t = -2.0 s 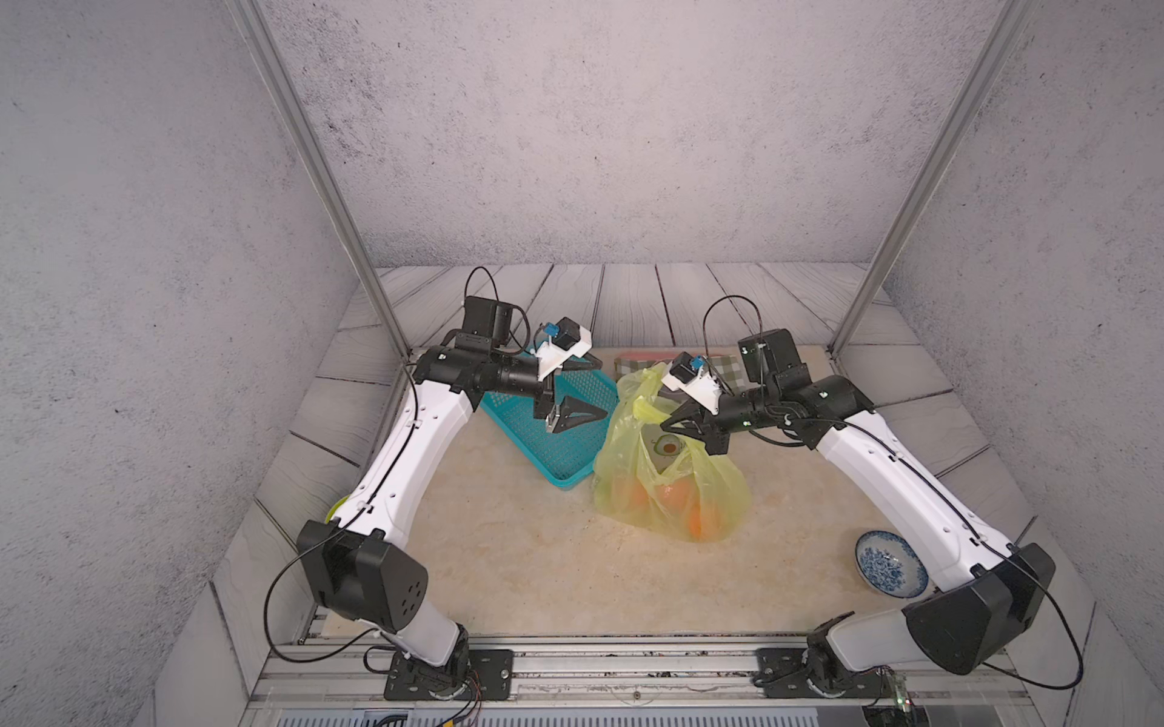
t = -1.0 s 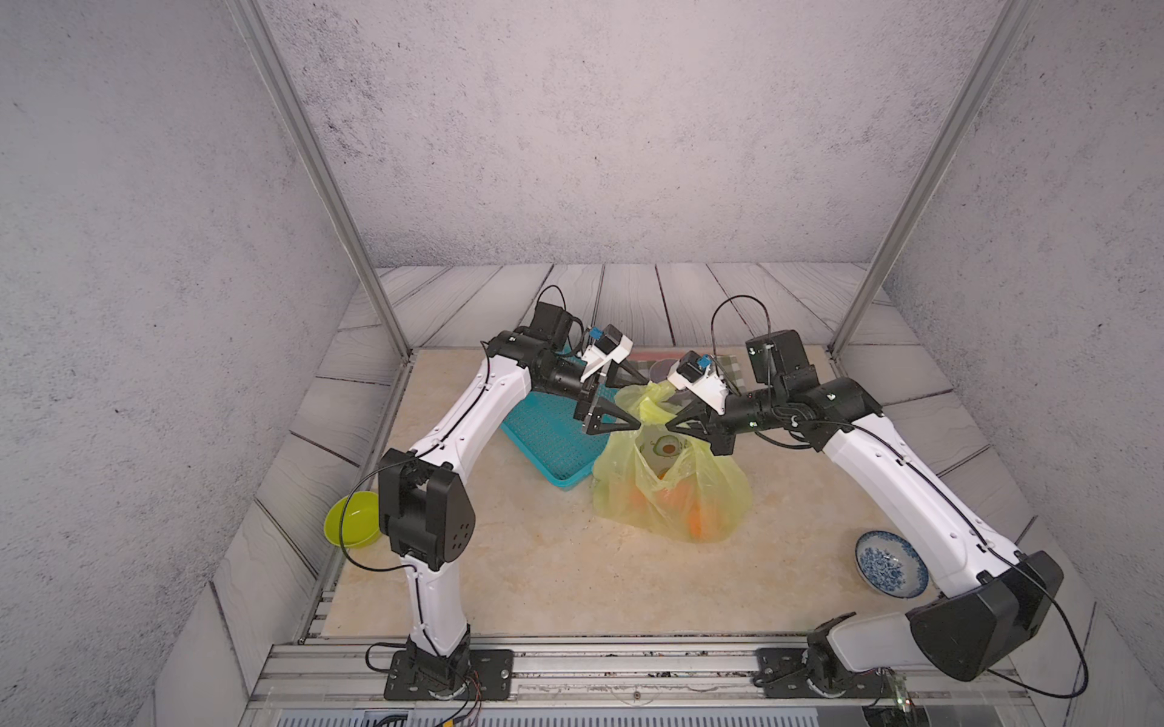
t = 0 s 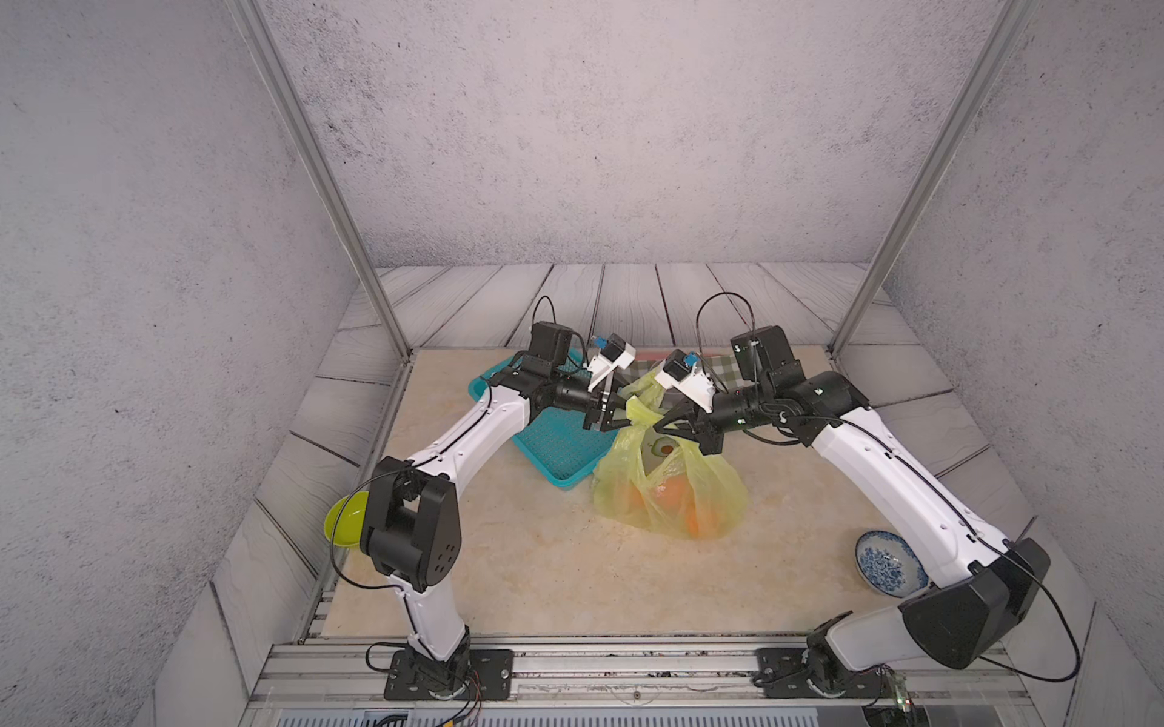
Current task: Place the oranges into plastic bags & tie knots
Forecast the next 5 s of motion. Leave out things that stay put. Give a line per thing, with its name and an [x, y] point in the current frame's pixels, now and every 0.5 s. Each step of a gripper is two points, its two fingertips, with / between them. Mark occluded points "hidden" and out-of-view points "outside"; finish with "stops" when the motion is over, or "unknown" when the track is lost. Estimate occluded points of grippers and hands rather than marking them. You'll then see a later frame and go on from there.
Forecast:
robot's left gripper: [650, 403]/[649, 418] [645, 402]/[643, 428] [639, 407]/[640, 437] [624, 396]/[629, 436] [624, 418]/[628, 441] [636, 418]/[637, 427] [648, 415]/[649, 438] [652, 408]/[657, 435] [653, 411]/[656, 425] [656, 416]/[657, 421] [656, 422]/[656, 423]
robot's right gripper: [655, 427]/[655, 427] [654, 423]/[654, 422] [651, 430]/[651, 430] [662, 423]/[662, 423] [661, 425]/[661, 424] [663, 434]/[663, 434] [665, 426]/[666, 426] [657, 425]/[657, 425] [654, 428]/[655, 427] [654, 429]/[655, 428] [667, 436]/[678, 416]

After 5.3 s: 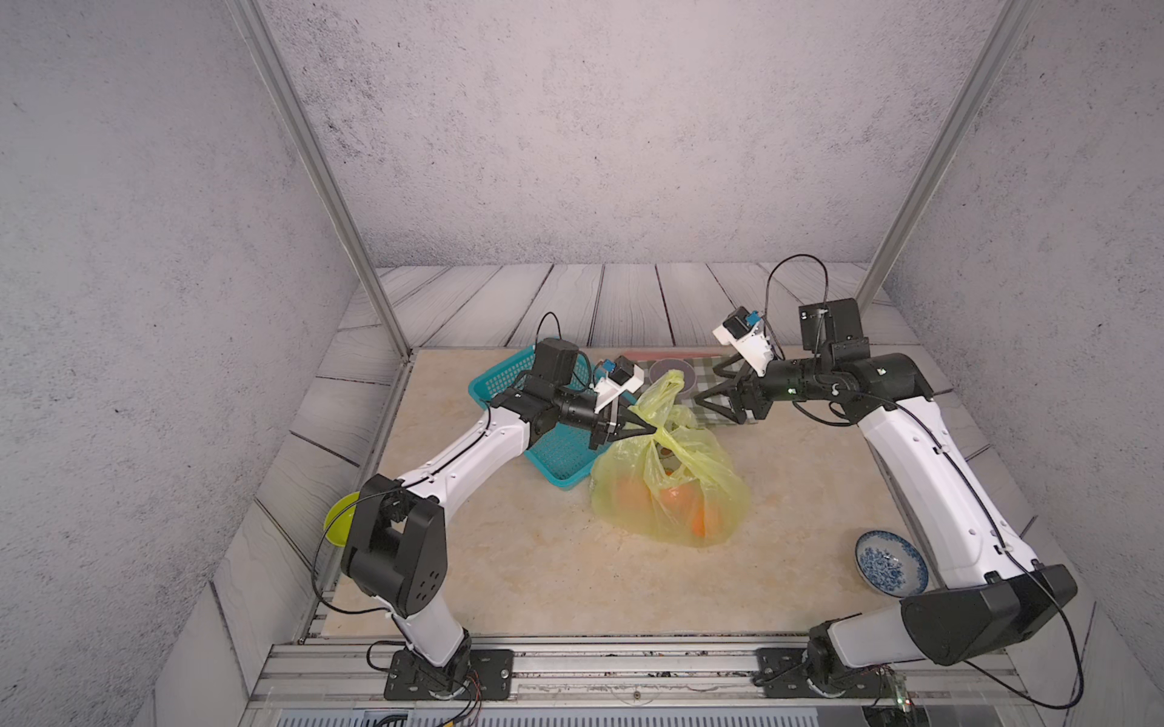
yellow plastic bag of oranges: [667, 473] [667, 478] [666, 485] [666, 487] [667, 487] [667, 486] [668, 479] [671, 468] [680, 453] [682, 454] [675, 461]
robot's left gripper: [656, 428]/[656, 429] [655, 439]/[655, 440] [654, 438]/[654, 439] [654, 437]/[654, 438] [656, 432]/[656, 434] [658, 427]/[658, 427] [657, 423]/[657, 424] [661, 406]/[662, 408] [656, 414]/[661, 425] [650, 426]/[653, 447] [673, 451]/[675, 469]
robot's right gripper: [692, 401]/[710, 375] [668, 368]/[683, 356] [655, 436]/[661, 427] [656, 447]/[664, 435] [657, 450]/[668, 431] [656, 450]/[667, 431] [662, 429]/[663, 427] [672, 401]/[673, 400] [698, 378]/[698, 377] [690, 385]/[691, 385] [671, 399]/[671, 399]

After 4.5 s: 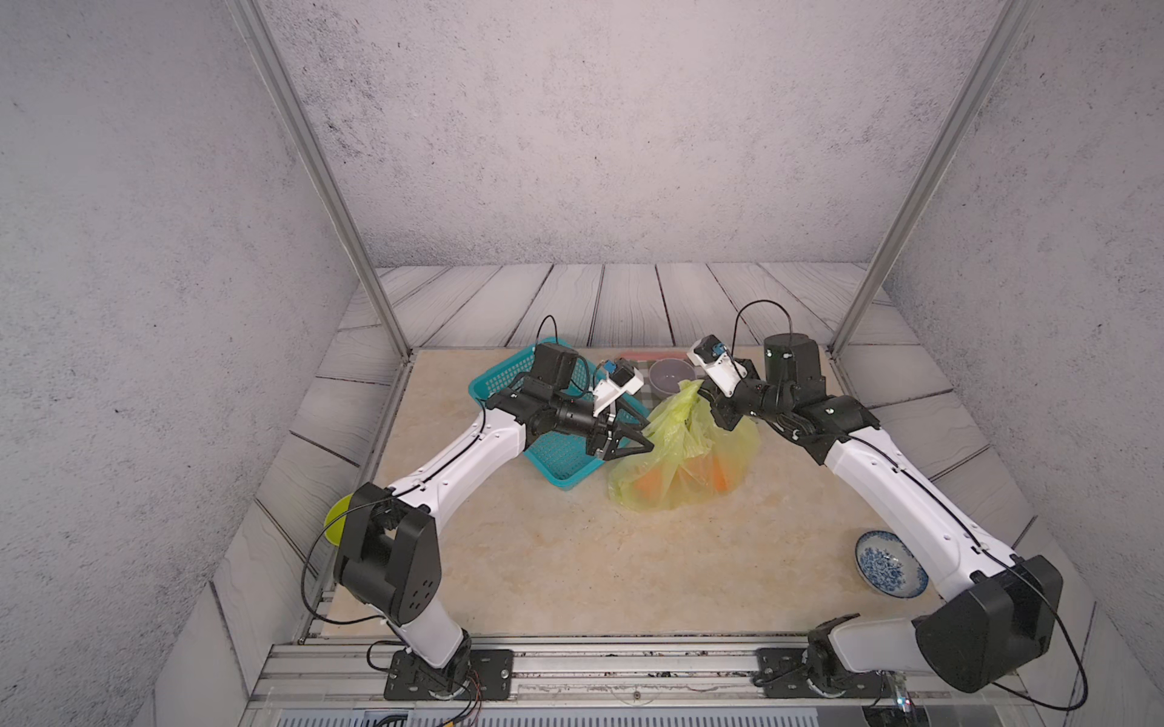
robot's left gripper: [650, 426]/[653, 447] [673, 451]/[675, 469] [653, 432]/[655, 457] [651, 400]/[650, 427] [665, 410]/[663, 429] [666, 418]/[666, 419] [663, 418]/[663, 419] stops
robot's right gripper: [690, 385]/[691, 385] [671, 399]/[671, 399] [668, 411]/[668, 411] [668, 414]/[668, 414] [668, 417]/[668, 417] [667, 419]/[667, 419] [669, 428]/[676, 408] [689, 442]/[709, 403] [663, 464]/[684, 431] [661, 433]/[677, 415] [676, 424]/[679, 421]

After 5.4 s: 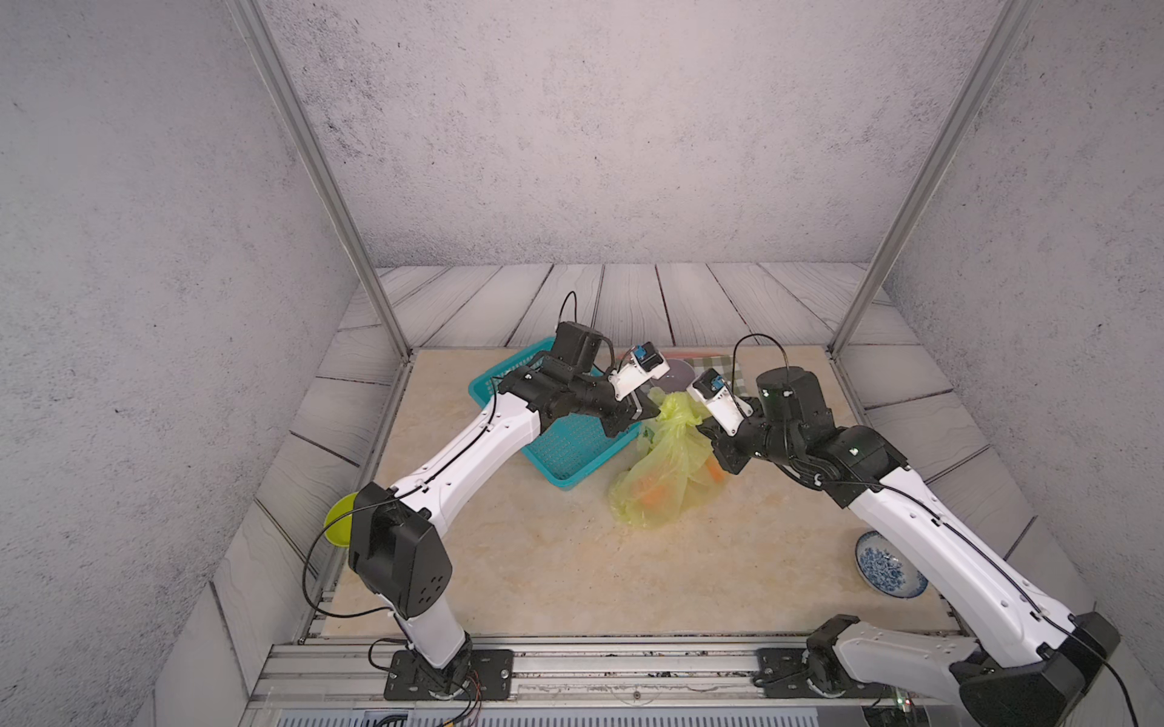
robot's left gripper: [658, 411]/[658, 412] [652, 409]/[652, 410] [628, 393]/[628, 394] [613, 394]/[614, 394] [602, 403]/[603, 404] [597, 416]/[598, 417] [578, 396]/[599, 420] [472, 375]/[521, 395] [417, 454]/[465, 449] [438, 449]/[482, 444] [446, 445]/[490, 443]
robot's right gripper: [698, 427]/[698, 427] [720, 446]/[721, 446] [740, 459]/[740, 458] [769, 462]/[769, 462] [788, 471]/[788, 471] [800, 489]/[801, 489] [782, 483]/[824, 463] [826, 419]/[888, 407] [794, 441]/[845, 445] [777, 443]/[822, 451] [764, 444]/[807, 449]

